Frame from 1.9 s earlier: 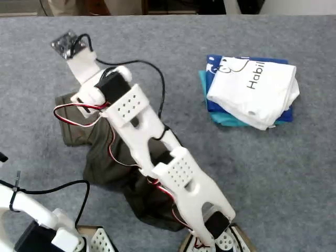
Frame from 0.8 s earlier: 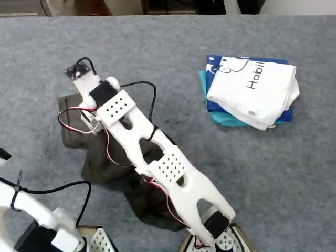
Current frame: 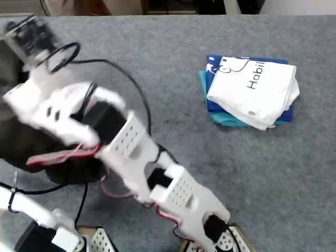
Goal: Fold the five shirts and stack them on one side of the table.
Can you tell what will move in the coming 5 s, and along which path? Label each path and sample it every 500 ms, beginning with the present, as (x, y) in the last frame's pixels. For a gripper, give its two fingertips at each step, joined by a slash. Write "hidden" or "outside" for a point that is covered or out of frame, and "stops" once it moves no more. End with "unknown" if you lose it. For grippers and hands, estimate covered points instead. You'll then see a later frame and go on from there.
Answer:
dark olive T-shirt: (39, 123) (97, 141) (118, 132) (131, 146) (137, 153) (139, 154) (139, 154) (139, 154) (139, 154) (139, 146) (138, 126)
left gripper: outside (16, 149)/(5, 160) (58, 134)/(32, 146) (96, 137)/(67, 143) (88, 142)/(77, 146) (69, 154)/(62, 156) (45, 180)/(40, 182) (41, 187)/(35, 189) (41, 187)/(36, 190) (41, 187)/(36, 190) (45, 177)/(40, 179)
right gripper: (0, 71)/(3, 66) (117, 100)/(122, 98) (154, 110)/(160, 108) (172, 143)/(178, 141) (179, 141)/(197, 136) (178, 114)/(199, 110) (156, 116)/(174, 106) (149, 123)/(163, 112) (151, 124)/(160, 117) (152, 100)/(157, 97) (159, 43)/(165, 41)

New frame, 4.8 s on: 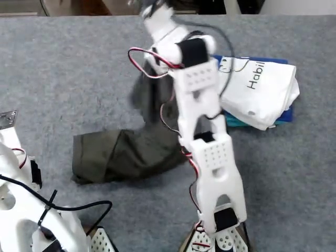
dark olive T-shirt: (138, 134) (138, 113) (134, 112) (129, 116) (101, 139) (56, 177) (89, 158) (105, 151) (107, 150) stops
left gripper: (41, 187)/(36, 190) (51, 162)/(45, 163) outside outside outside outside outside (28, 148)/(12, 160) (54, 141)/(36, 160) (54, 135)/(36, 152) (58, 133)/(39, 146)
right gripper: (150, 65)/(155, 62) (173, 11)/(179, 10) (137, 1)/(144, 0) (87, 2)/(94, 0) (38, 31)/(43, 27) (19, 87)/(20, 80) (115, 77)/(119, 73) (172, 83)/(177, 81) (176, 86)/(181, 84) stops

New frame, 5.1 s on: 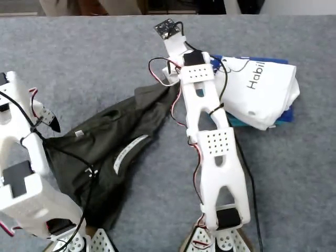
dark olive T-shirt: (108, 150) (107, 150) (106, 148) (102, 131) (111, 101) (117, 105) (120, 130) (112, 125) (108, 102) (112, 104) (115, 117)
left gripper: (60, 132)/(40, 145) (52, 146)/(46, 149) (46, 143)/(41, 146) (21, 99)/(16, 101) outside outside (0, 123)/(0, 127) (5, 88)/(1, 92) (5, 51)/(1, 54) (21, 60)/(16, 64) (39, 95)/(34, 99)
right gripper: (174, 87)/(180, 85) (174, 87)/(180, 85) (174, 87)/(180, 85) (172, 79)/(177, 77) (188, 23)/(195, 22) (184, 5)/(192, 3) (167, 13)/(174, 9) (138, 4)/(145, 3) (137, 0)/(143, 0) (144, 5)/(150, 3) (151, 48)/(156, 45)

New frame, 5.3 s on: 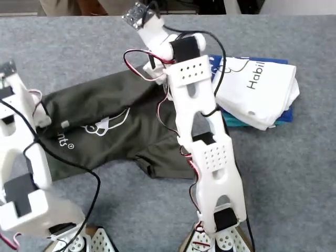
dark olive T-shirt: (117, 125) (115, 128) (114, 130) stops
left gripper: (49, 118)/(44, 122) (48, 146)/(43, 149) (46, 161)/(39, 165) (47, 159)/(38, 164) (37, 148)/(30, 154) (27, 137)/(22, 143) (26, 138)/(21, 144) (26, 139)/(21, 145) (32, 138)/(25, 145) stops
right gripper: (154, 80)/(160, 77) (170, 119)/(175, 116) (191, 145)/(195, 142) (186, 152)/(192, 147) (167, 146)/(177, 140) (149, 141)/(161, 132) (157, 158)/(168, 150) (164, 172)/(173, 164) (166, 168)/(174, 160) (169, 178)/(176, 170) (161, 171)/(170, 162)

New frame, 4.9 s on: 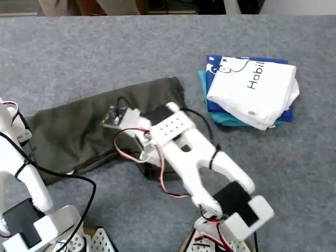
left gripper: (32, 138)/(25, 145) (32, 138)/(26, 145) (32, 137)/(26, 144) (34, 126)/(27, 133) (35, 113)/(29, 119) (30, 113)/(25, 118) (20, 110)/(15, 115) (24, 122)/(18, 127) (36, 141)/(29, 146) stops
right gripper: (163, 170)/(171, 161) (157, 176)/(165, 167) (159, 175)/(165, 167) (168, 143)/(176, 135) (167, 107)/(175, 99) (171, 93)/(179, 87) (164, 93)/(173, 85) (159, 128)/(168, 118) (160, 177)/(167, 166) (159, 181)/(165, 170) (164, 171)/(172, 160)

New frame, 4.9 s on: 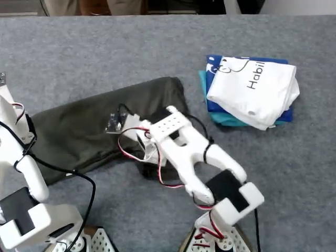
dark olive T-shirt: (113, 131) (112, 132) (111, 132) (110, 132) (110, 131) (108, 130) (105, 129) (102, 127) stops
left gripper: (36, 141)/(29, 146) (28, 145)/(22, 150) (18, 149)/(12, 155) (12, 152)/(6, 157) stops
right gripper: (164, 169)/(172, 158) (165, 179)/(171, 167) (170, 191)/(174, 177) (176, 192)/(179, 180) (180, 177)/(182, 170) (174, 152)/(175, 146) (164, 125)/(166, 119) (155, 97)/(156, 92) (168, 105)/(171, 93) (164, 110)/(166, 97) (155, 113)/(157, 101)

